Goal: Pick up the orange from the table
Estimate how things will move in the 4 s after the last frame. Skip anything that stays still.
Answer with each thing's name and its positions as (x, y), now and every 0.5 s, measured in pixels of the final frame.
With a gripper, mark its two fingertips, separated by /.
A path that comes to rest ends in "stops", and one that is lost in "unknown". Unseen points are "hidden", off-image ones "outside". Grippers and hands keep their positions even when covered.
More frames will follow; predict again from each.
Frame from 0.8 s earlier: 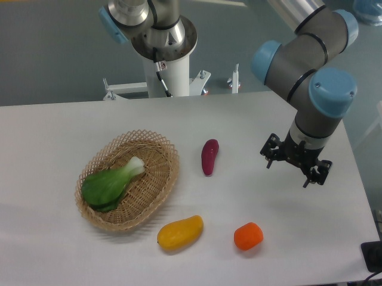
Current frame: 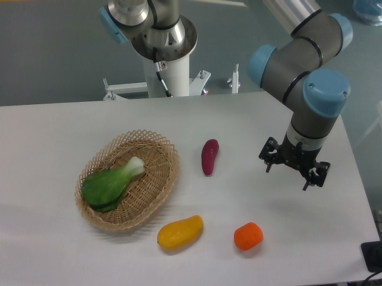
orange: (248, 237) (248, 237) (248, 237) (248, 237) (245, 235) (243, 233) (250, 229) (267, 208) (280, 196)
gripper: (303, 187)/(269, 171) (297, 196)/(263, 183) (281, 229)/(249, 213) (268, 240)/(238, 221) (260, 239)/(232, 220) (251, 238)/(234, 227) (259, 233)/(243, 223) (277, 206)/(262, 198) (292, 197)/(275, 189)

